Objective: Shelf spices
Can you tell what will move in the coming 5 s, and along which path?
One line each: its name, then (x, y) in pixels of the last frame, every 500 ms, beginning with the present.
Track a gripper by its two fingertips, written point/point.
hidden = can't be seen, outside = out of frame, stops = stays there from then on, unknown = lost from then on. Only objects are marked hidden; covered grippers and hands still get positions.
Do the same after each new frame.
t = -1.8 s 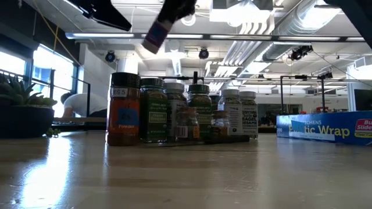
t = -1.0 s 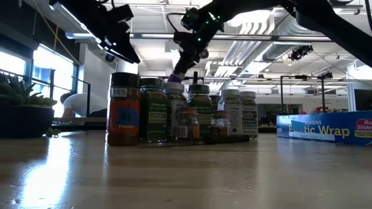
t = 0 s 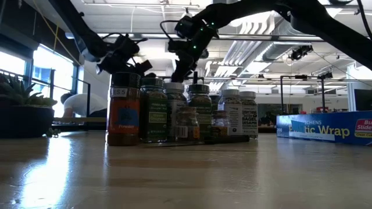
robot's left gripper: (157, 100)/(163, 99) (161, 100)/(167, 99) (152, 95)/(158, 94) (145, 80)/(150, 77) (143, 72)/(148, 69) (142, 64)/(146, 61) (139, 64)/(143, 62) stops
robot's right gripper: (171, 82)/(173, 83) (167, 78)/(169, 79) (169, 84)/(172, 86) (169, 91)/(173, 92) (169, 92)/(175, 94) (168, 90)/(174, 92) (155, 76)/(162, 78) (165, 90)/(172, 90) (171, 80)/(178, 79) (178, 89)/(183, 87) (169, 84)/(175, 84)

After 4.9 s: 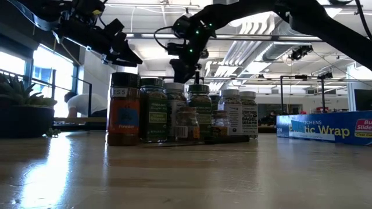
robot's left gripper: (138, 66)/(143, 63) (138, 66)/(143, 64) (138, 66)/(142, 64) (141, 29)/(137, 22) outside outside outside outside outside stops
robot's right gripper: (173, 86)/(178, 85) (171, 86)/(177, 86) (170, 80)/(175, 81) (176, 37)/(179, 43) outside/(147, 11) (113, 40)/(131, 51) (114, 63)/(131, 72) (109, 78)/(127, 84) (118, 55)/(133, 61) (116, 51)/(133, 60) (109, 85)/(131, 89)

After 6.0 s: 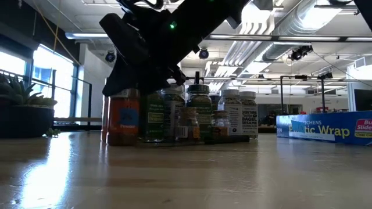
red spice powder jar: (124, 109) (133, 19) (163, 47) (168, 76) hidden hidden hidden hidden hidden hidden hidden
robot's right gripper: (106, 94)/(122, 97) (120, 4)/(132, 11) (158, 46)/(166, 47) (160, 67)/(166, 70) outside outside outside outside outside outside outside

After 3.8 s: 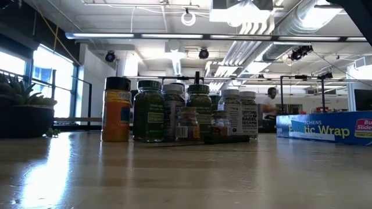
red spice powder jar: hidden hidden hidden hidden hidden hidden hidden (163, 52) (177, 74) (183, 77) hidden
robot's left gripper: outside outside outside outside outside outside (105, 7)/(106, 4) (118, 26)/(119, 21) (126, 72)/(129, 69) (141, 73)/(143, 71) (146, 101)/(149, 100)
robot's right gripper: outside outside outside outside outside outside outside/(144, 2) (159, 50)/(163, 50) (173, 71)/(175, 71) (178, 79)/(180, 80) (175, 93)/(177, 93)

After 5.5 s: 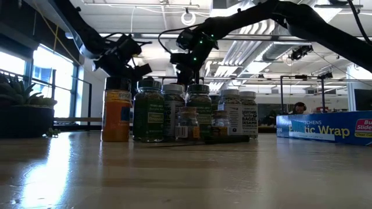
robot's left gripper: (154, 106)/(157, 106) (155, 110)/(159, 110) (157, 110)/(160, 109) (156, 110)/(160, 110) (156, 110)/(160, 110) (156, 110)/(160, 110) (162, 109)/(165, 108) (168, 114)/(171, 114) (166, 114)/(169, 114) (163, 100)/(165, 100) (160, 107)/(160, 108)
robot's right gripper: (174, 93)/(177, 93) (175, 93)/(177, 94) (176, 93)/(178, 94) (172, 90)/(175, 91) (176, 84)/(180, 83) (176, 93)/(179, 93) (176, 90)/(178, 90) (179, 78)/(181, 78) (184, 78)/(185, 79) (197, 54)/(198, 59) (185, 17)/(185, 26)

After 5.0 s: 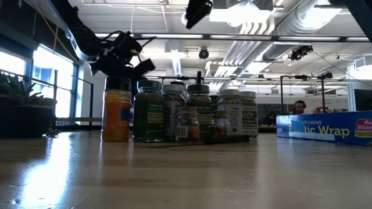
orange spice powder jar: (116, 109) (116, 109) (116, 109) (116, 109) (116, 109) (116, 109) (111, 95) (150, 40) (177, 71) hidden hidden
robot's left gripper: (162, 106)/(163, 107) (135, 59)/(132, 55) (78, 49)/(63, 34) (63, 51)/(42, 37) (68, 51)/(49, 39) (69, 51)/(50, 39) (68, 52)/(49, 41) (75, 45)/(61, 34) (86, 54)/(75, 45) (105, 55)/(98, 47) (111, 53)/(106, 46)
robot's right gripper: (186, 19)/(186, 28) outside/(175, 5) (126, 23)/(131, 31) (107, 64)/(112, 68) (122, 75)/(114, 79) (121, 96)/(109, 95) (112, 85)/(108, 85) (147, 28)/(151, 29) (175, 66)/(179, 67) (179, 88)/(182, 88) (174, 90)/(179, 91)

